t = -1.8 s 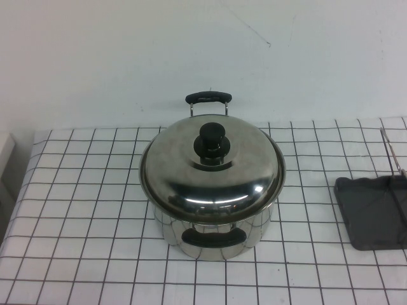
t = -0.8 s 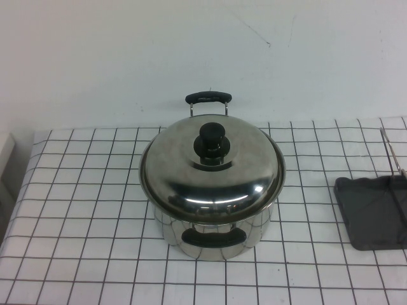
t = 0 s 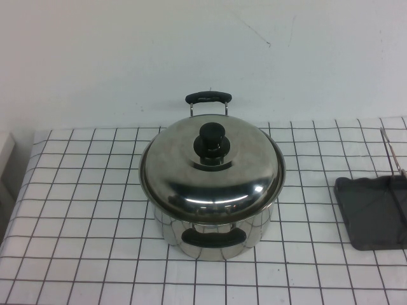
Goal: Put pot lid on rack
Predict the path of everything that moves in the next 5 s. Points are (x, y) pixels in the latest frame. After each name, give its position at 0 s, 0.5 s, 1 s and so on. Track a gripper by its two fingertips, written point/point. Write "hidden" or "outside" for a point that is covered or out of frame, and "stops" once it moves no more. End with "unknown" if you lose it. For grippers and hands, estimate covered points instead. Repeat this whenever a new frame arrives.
left gripper: outside outside (76, 91)/(83, 97) (97, 98)/(103, 104) (132, 110)/(138, 116) (154, 122)/(166, 129) (157, 128)/(191, 144) (186, 128)/(220, 147) (197, 127)/(231, 143) (194, 120)/(229, 136) (203, 117)/(236, 127)

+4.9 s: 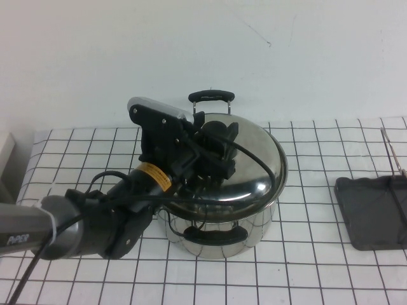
steel pot lid with black knob: (216, 164) (219, 163) (220, 121) (248, 142) (263, 155) (259, 155) (262, 152) (261, 140) (259, 132) (265, 121) (273, 107)
left gripper: (201, 117)/(235, 128) (212, 117)/(237, 125) (219, 63)/(246, 78) (239, 78)/(260, 84) (250, 89)/(267, 88) (248, 91)/(265, 92) (245, 93)/(265, 96) (238, 86)/(255, 86) (232, 79)/(246, 76) (233, 80)/(247, 77) (235, 81)/(249, 79)
right gripper: outside outside outside outside outside outside outside (357, 128)/(354, 137) (344, 104)/(348, 120) (324, 86)/(332, 103) (307, 83)/(315, 95)

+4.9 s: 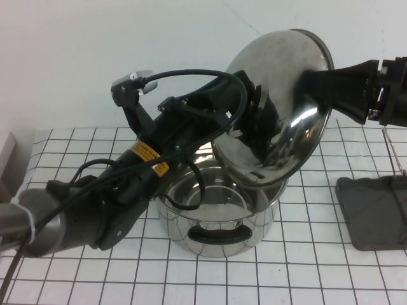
steel pot lid with black knob: (272, 108) (283, 108) (303, 84) (349, 43) (402, 59) (401, 95) (401, 130) (401, 152) stops
left gripper: (235, 81)/(249, 79) (234, 79)/(252, 75) (217, 68)/(237, 65) (159, 56)/(171, 58) (102, 69)/(109, 74) (97, 103)/(104, 108) (92, 136)/(99, 142) (90, 158)/(97, 164) (92, 162)/(99, 169) (86, 166)/(93, 173) outside
right gripper: (307, 83)/(315, 95) (305, 87)/(313, 95) (313, 58)/(319, 62) (329, 5)/(335, 11) outside outside outside outside outside outside outside

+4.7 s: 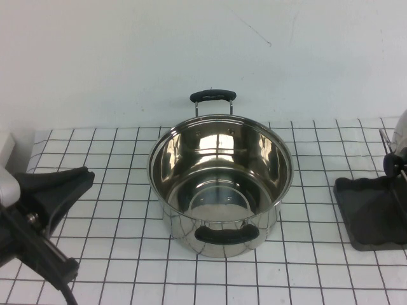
left gripper: (86, 171)/(93, 178) outside outside (38, 270)/(50, 278) (38, 271)/(51, 279) (40, 272)/(52, 280) outside outside outside outside outside

